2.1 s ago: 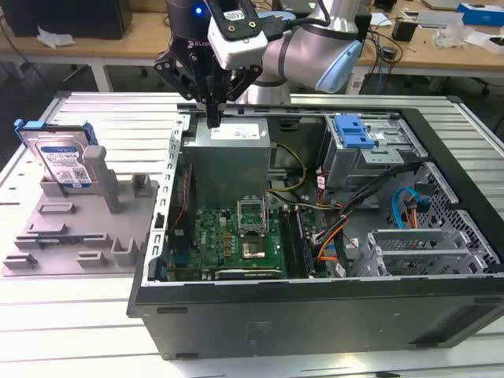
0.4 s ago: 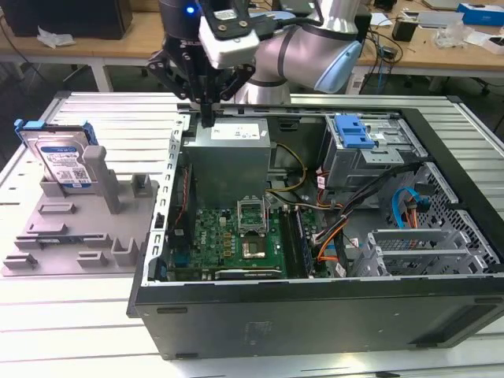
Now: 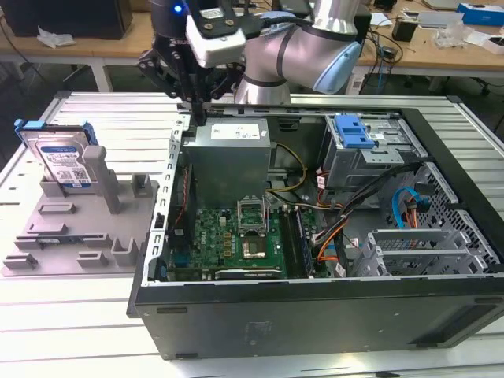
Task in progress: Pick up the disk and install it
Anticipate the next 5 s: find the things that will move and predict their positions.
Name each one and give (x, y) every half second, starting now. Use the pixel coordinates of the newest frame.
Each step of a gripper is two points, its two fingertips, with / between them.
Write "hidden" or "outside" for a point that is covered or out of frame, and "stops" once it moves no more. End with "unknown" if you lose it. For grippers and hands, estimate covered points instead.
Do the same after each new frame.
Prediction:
gripper: (197, 124)/(196, 124) (175, 123)/(174, 123) (154, 121)/(154, 121) (123, 119)/(122, 119) (105, 118)/(105, 118) (81, 116)/(80, 116) (63, 113)/(62, 113) (55, 110)/(55, 110) stops

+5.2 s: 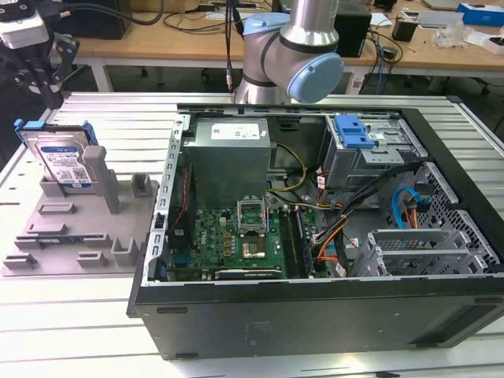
gripper: (55, 110)/(55, 110) (53, 110)/(53, 110) (51, 110)/(50, 110) (57, 108)/(38, 110) (60, 106)/(32, 110) (60, 105)/(32, 110) (60, 105)/(32, 111) (65, 104)/(38, 112) stops

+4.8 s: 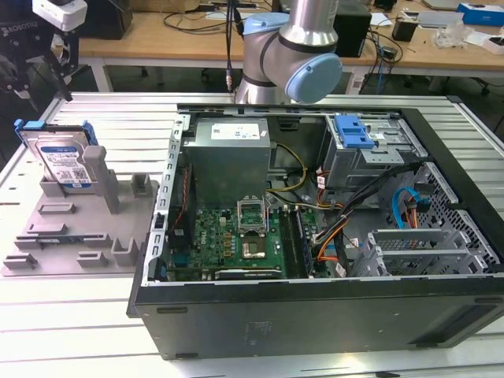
gripper: (64, 104)/(39, 114) (63, 104)/(40, 116) (62, 105)/(41, 117) (61, 105)/(42, 118) (60, 105)/(44, 119) (58, 106)/(45, 120) (57, 105)/(44, 120) (54, 107)/(42, 121) (53, 107)/(43, 121) (45, 108)/(35, 122) (41, 109)/(31, 123)

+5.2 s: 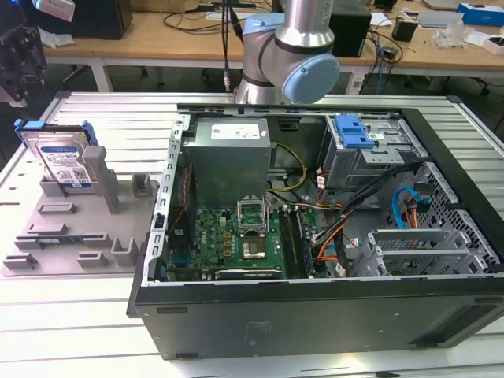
gripper: (41, 109)/(31, 123) (40, 110)/(30, 124) (38, 112)/(28, 127) (35, 114)/(24, 128) (35, 116)/(26, 130) (36, 117)/(27, 131) (37, 118)/(29, 133) (38, 120)/(30, 134) stops

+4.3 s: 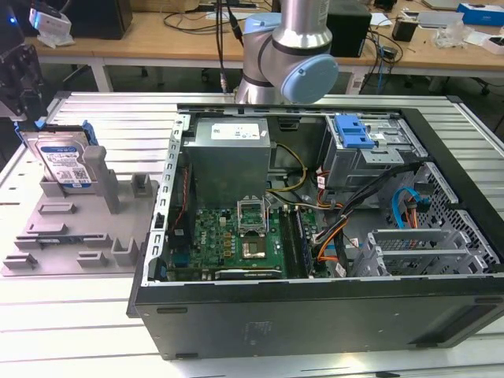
gripper: (39, 121)/(30, 136) (40, 122)/(31, 136) (41, 124)/(32, 139) (41, 126)/(33, 140) (42, 128)/(33, 142) (43, 130)/(34, 144) (43, 131)/(35, 146) stops

